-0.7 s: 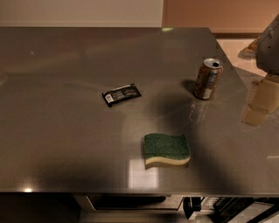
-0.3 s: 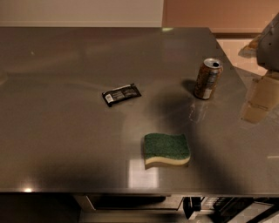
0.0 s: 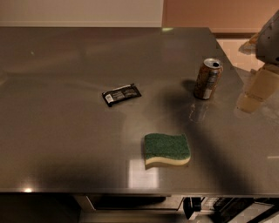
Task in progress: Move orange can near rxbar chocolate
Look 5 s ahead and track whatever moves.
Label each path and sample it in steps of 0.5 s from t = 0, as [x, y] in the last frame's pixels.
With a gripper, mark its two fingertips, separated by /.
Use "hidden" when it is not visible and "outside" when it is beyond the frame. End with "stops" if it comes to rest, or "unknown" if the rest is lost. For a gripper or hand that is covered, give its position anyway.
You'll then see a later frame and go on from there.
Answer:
orange can: [208, 79] [208, 79] [208, 79] [208, 79] [208, 79] [207, 78] [204, 77] [185, 73] [165, 69] [152, 73] [148, 78]
robot gripper: [240, 114]/[241, 50] [231, 97]/[240, 43] [223, 88]/[236, 42] [216, 84]/[230, 46] [209, 85]/[221, 53] [204, 83]/[212, 59] [200, 78]/[205, 64] [181, 73]/[185, 59] [161, 69]/[165, 54] [149, 74]/[152, 58] [144, 78]/[147, 63]

